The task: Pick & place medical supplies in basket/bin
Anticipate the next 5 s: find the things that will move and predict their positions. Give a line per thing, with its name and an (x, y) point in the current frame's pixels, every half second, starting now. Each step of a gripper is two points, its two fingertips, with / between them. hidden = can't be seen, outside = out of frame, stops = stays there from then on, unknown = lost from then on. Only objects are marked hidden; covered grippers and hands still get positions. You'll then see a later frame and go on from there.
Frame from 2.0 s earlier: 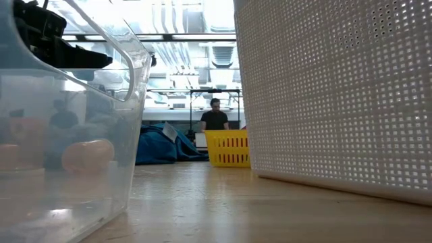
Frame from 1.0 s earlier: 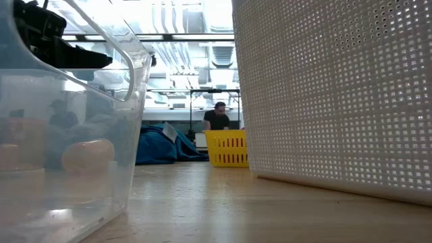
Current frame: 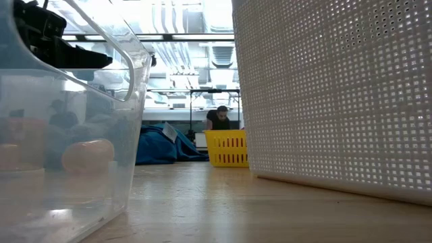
robot's right gripper: (351, 140)/(376, 147) (345, 146)/(376, 155) (350, 153)/(381, 161) (358, 156)/(390, 164) (366, 168)/(395, 175) (369, 170)/(390, 175) (365, 170)/(377, 173) (347, 151)/(355, 155) (324, 118)/(329, 123) (309, 81)/(313, 86) (315, 104)/(319, 108)

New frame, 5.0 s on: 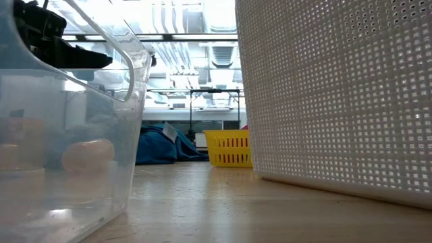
robot's right gripper: (315, 104)/(319, 108) (321, 118)/(331, 126) (323, 119)/(342, 134) (316, 125)/(334, 140) (316, 127)/(333, 142) (316, 127)/(332, 142) (315, 127)/(332, 142) (316, 127)/(332, 142) (316, 130)/(334, 144) (328, 135)/(353, 148) (344, 127)/(375, 140)

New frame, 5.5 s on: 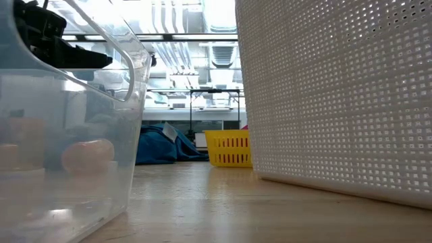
robot's right gripper: (347, 130)/(381, 142) (346, 127)/(379, 139) (356, 132)/(393, 143) (356, 136)/(395, 145) (348, 139)/(386, 149) (348, 140)/(386, 148) (351, 144)/(390, 153) (351, 145)/(388, 156) (370, 153)/(414, 158) (378, 158)/(425, 160) (376, 157)/(423, 159)

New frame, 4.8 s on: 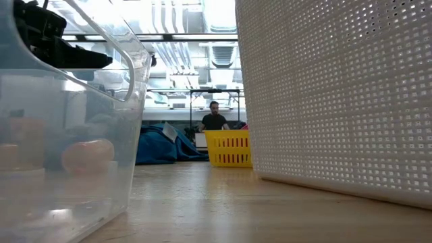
robot's right gripper: (373, 157)/(421, 159) (379, 157)/(428, 158) (379, 157)/(428, 158) (379, 157)/(428, 159) (380, 157)/(426, 160) (377, 157)/(409, 160) (373, 155)/(400, 158) (352, 152)/(375, 157) (359, 145)/(382, 149) (354, 141)/(374, 146) (329, 130)/(342, 138)

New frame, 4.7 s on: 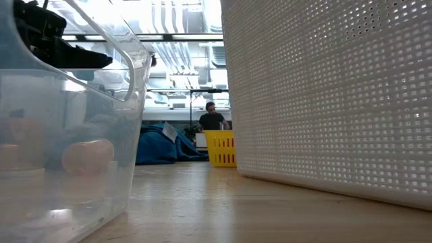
green soft item: hidden hidden hidden hidden hidden hidden hidden hidden hidden (239, 101) (241, 111)
robot's right gripper: (355, 140)/(373, 145) (308, 116)/(317, 125) (298, 93)/(304, 105) (298, 92)/(304, 103) (298, 92)/(304, 103) (295, 90)/(301, 101) (274, 71)/(279, 83) (265, 63)/(269, 75) (246, 64)/(250, 77) (236, 98)/(241, 110) (239, 106)/(242, 117)

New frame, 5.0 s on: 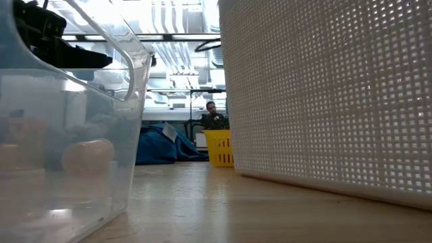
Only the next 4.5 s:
green soft item: (241, 111) (239, 115) (237, 119) (235, 122) (234, 123) (232, 123) (233, 127) stops
robot's right gripper: (239, 106)/(242, 117) (235, 104)/(235, 116) (237, 113)/(237, 123) (237, 120)/(237, 130) (235, 118)/(237, 132) (229, 110)/(233, 127) (234, 111)/(238, 127) (225, 101)/(231, 117) (191, 54)/(195, 71) (200, 27)/(201, 45)

